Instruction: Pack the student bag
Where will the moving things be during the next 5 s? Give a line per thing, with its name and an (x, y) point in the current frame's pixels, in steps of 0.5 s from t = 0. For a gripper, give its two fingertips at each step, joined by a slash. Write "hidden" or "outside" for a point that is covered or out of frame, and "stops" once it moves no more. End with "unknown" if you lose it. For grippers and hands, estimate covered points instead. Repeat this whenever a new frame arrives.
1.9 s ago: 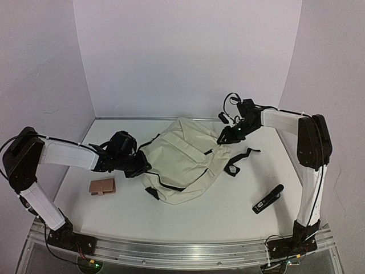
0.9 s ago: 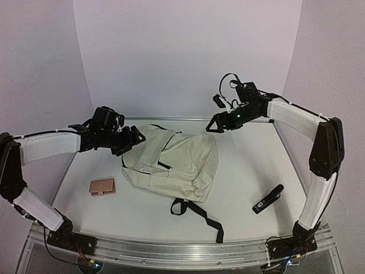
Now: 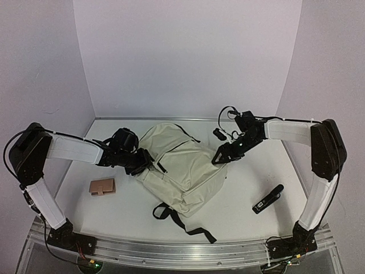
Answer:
cream backpack: (180, 168) (184, 171) (184, 171) (184, 171) (185, 172) (186, 172) (188, 173) (191, 172) (192, 172) (196, 172) (197, 172)
left gripper: (153, 162)/(152, 164) (155, 156)/(149, 164) (151, 158)/(141, 166) (148, 161)/(140, 170) (145, 162)/(139, 168) (142, 164)/(139, 167) (142, 161)/(140, 164) (158, 150)/(152, 155) (170, 155)/(166, 159) (170, 158)/(169, 160) (172, 163)/(171, 165)
right gripper: (212, 162)/(214, 164) (212, 156)/(224, 156) (172, 159)/(182, 162) (156, 172)/(165, 177) (163, 165)/(169, 168) (169, 157)/(174, 160) (175, 152)/(177, 154) (178, 152)/(181, 154) (181, 151)/(183, 153) (187, 149)/(189, 151) (193, 142)/(195, 143)

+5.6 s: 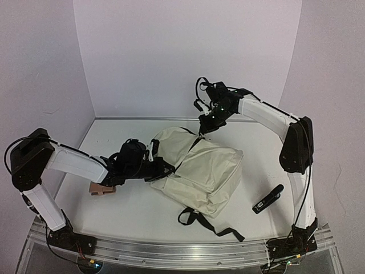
cream backpack: (199, 171) (197, 172) (195, 172) (194, 172) (193, 171) (190, 167) stops
left gripper: (175, 168)/(174, 171) (184, 172)/(181, 177) (193, 173)/(188, 181) (194, 151)/(191, 162) (184, 158)/(182, 165) (180, 157)/(178, 160) (186, 158)/(183, 162) (187, 161)/(182, 167) (189, 164)/(181, 171) (191, 162)/(181, 169) (188, 159)/(178, 166)
right gripper: (200, 133)/(201, 134) (187, 138)/(192, 139) (178, 143)/(187, 144) (211, 142)/(222, 142) (214, 157)/(223, 156) (206, 148)/(211, 148) (199, 148)/(209, 150) (238, 171)/(250, 171) (269, 190)/(281, 190) (270, 195)/(275, 205) (263, 197)/(270, 213)

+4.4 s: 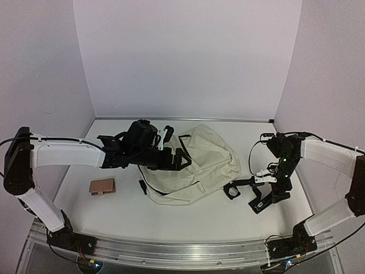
black stapler: (268, 199) (268, 199) (252, 204) (233, 209) (207, 217) (190, 223) stops
left gripper: (192, 162)/(182, 170) (190, 161)/(180, 168) (180, 150)/(169, 159) (171, 145)/(160, 154) (162, 148)/(149, 157) (168, 166)/(155, 173) (199, 207)/(188, 210) (196, 220)/(191, 231) (197, 221)/(193, 234) (196, 220)/(192, 233) (195, 219)/(193, 230)
right gripper: (271, 194)/(275, 203) (266, 197)/(273, 214) (252, 199)/(259, 210) (235, 203)/(242, 211) (208, 211)/(214, 221) (203, 198)/(211, 206) (230, 154)/(247, 158) (235, 150)/(254, 154) stops

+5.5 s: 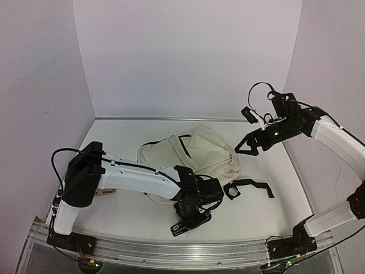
cream backpack: (190, 167) (190, 167) (190, 167) (190, 167) (191, 169) (193, 175) (195, 178) stops
black stapler: (191, 223) (177, 187) (156, 158) (154, 159) (158, 161) (172, 164) (183, 166) (193, 167) (194, 169) (191, 174) (180, 197)
left gripper: (194, 218)/(193, 228) (181, 177)/(177, 189) (160, 148)/(156, 159) (158, 148)/(154, 160) (163, 150)/(158, 162) (177, 155)/(173, 166) (188, 158)/(184, 168) (197, 160)/(193, 170) (200, 156)/(193, 169) (200, 156)/(188, 169) (192, 166)/(177, 174)
right gripper: (235, 151)/(254, 155) (214, 140)/(228, 144) (185, 140)/(191, 143) (181, 149)/(190, 155) (182, 151)/(192, 158) (190, 146)/(196, 151) (195, 145)/(198, 148) (197, 147)/(200, 151) (197, 148)/(201, 151) (197, 148)/(201, 152) (197, 152)/(201, 154)

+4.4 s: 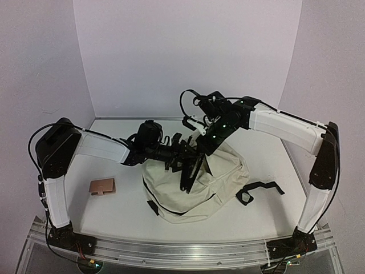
black stapler: (192, 171) (181, 194) (173, 219) (173, 219) (171, 217) (171, 207) (178, 181) (181, 169) (187, 168) (193, 163) (196, 162)
left gripper: (201, 154)/(190, 168) (193, 165)/(179, 173) (177, 188)/(164, 194) (180, 205)/(170, 221) (178, 213)/(172, 227) (177, 206)/(172, 217) (182, 181)/(174, 193) (183, 169)/(175, 181) (188, 169)/(180, 179) (194, 163)/(187, 172) (198, 160)/(191, 169)
right gripper: (197, 148)/(201, 151) (197, 151)/(201, 154) (197, 154)/(201, 156) (197, 154)/(201, 156) (197, 154)/(201, 156) (197, 153)/(201, 155) (198, 151)/(202, 153) (198, 150)/(202, 151) (198, 149)/(202, 151) (198, 149)/(202, 151) (202, 151)/(209, 152)

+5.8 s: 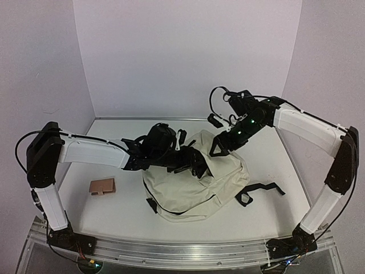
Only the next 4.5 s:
pinkish-brown wallet: (103, 187) (103, 187) (103, 187) (103, 187) (103, 187) (103, 187) (103, 187) (103, 187) (104, 185) (109, 182)
left gripper: (204, 158)/(195, 168) (201, 164)/(194, 174) (208, 164)/(203, 173) (217, 163)/(212, 172) (218, 162)/(213, 171) (188, 167)/(180, 173) (124, 186)/(105, 196) (105, 182)/(82, 200) (105, 175)/(85, 198) (107, 178)/(93, 197)
right gripper: (210, 155)/(225, 155) (228, 160)/(244, 158) (225, 163)/(241, 161) (222, 165)/(236, 164) (222, 164)/(236, 164) (222, 157)/(236, 157) stops

